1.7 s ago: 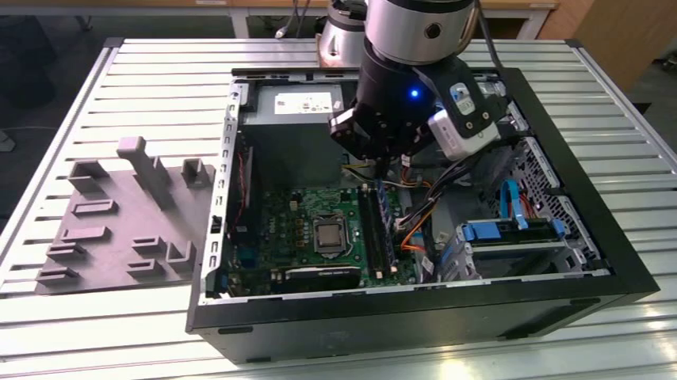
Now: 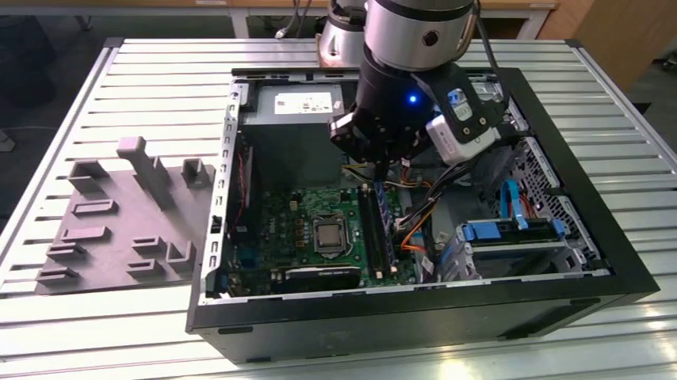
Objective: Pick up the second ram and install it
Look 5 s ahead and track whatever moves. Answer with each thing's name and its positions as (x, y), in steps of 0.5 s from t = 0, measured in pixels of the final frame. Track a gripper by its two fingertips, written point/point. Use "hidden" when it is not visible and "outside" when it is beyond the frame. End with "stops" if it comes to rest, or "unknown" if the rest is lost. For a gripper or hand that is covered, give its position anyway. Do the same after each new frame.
gripper: (379, 180)/(378, 180) (379, 180)/(377, 180) (379, 181)/(377, 181) (379, 182)/(377, 182) (379, 182)/(377, 183) (379, 183)/(377, 183) (379, 183)/(377, 183) (377, 192)/(376, 192) stops

